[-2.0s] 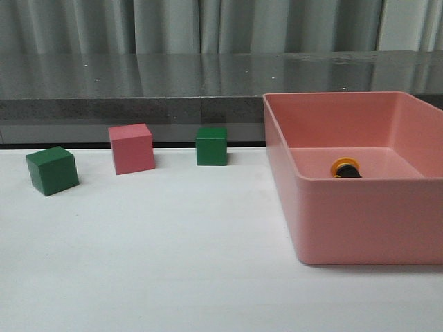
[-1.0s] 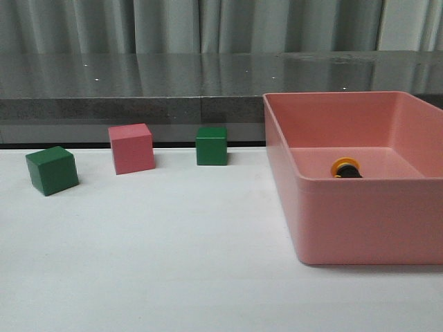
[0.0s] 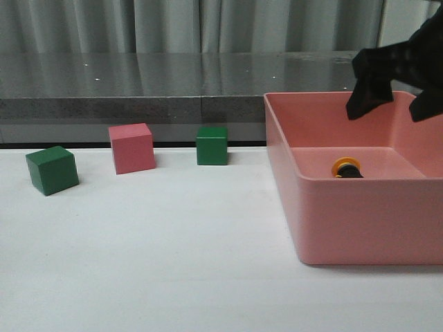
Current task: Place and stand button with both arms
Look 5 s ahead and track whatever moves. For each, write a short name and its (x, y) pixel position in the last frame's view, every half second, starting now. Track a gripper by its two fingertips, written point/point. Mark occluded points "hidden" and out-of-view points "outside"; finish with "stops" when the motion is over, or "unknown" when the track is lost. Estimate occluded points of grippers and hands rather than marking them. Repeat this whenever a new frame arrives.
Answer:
yellow-capped push button: (350, 176) (350, 176) (350, 176) (277, 179) (186, 183) (134, 189) (139, 201) (141, 205) stops
robot's right gripper: (365, 112)/(415, 114) (338, 183)/(384, 182) (346, 192)/(374, 192) (258, 68)/(281, 61) (142, 150)/(151, 129) (138, 214)/(142, 190) (134, 211)/(140, 183) (192, 32)/(192, 32) outside outside outside

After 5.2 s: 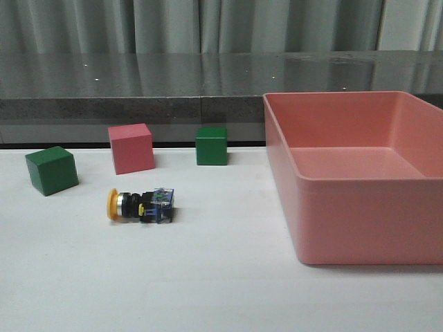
yellow-capped push button: (141, 205) (141, 205) (141, 205) (141, 205) (141, 205) (141, 205) (141, 205) (138, 187) (132, 149) (127, 111) (113, 150)
robot's left gripper: outside outside (2, 92)/(36, 109) (87, 87)/(93, 99) (92, 85)/(93, 96) (113, 131)/(107, 145) (138, 171)/(134, 189) (141, 203)/(138, 221) (143, 209)/(140, 218) (119, 107)/(113, 120) (107, 127)/(92, 143)

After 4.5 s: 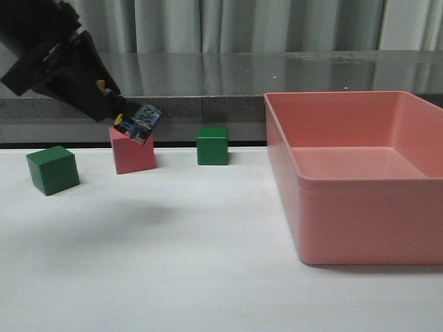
yellow-capped push button: (127, 111) (113, 150) (109, 178) (116, 188) (118, 192) stops
robot's left gripper: (119, 107)/(113, 120) (107, 127)/(92, 143) (112, 156)/(98, 171) (117, 166)/(103, 182) (118, 167)/(102, 186) (90, 138)/(64, 167) outside outside outside outside outside

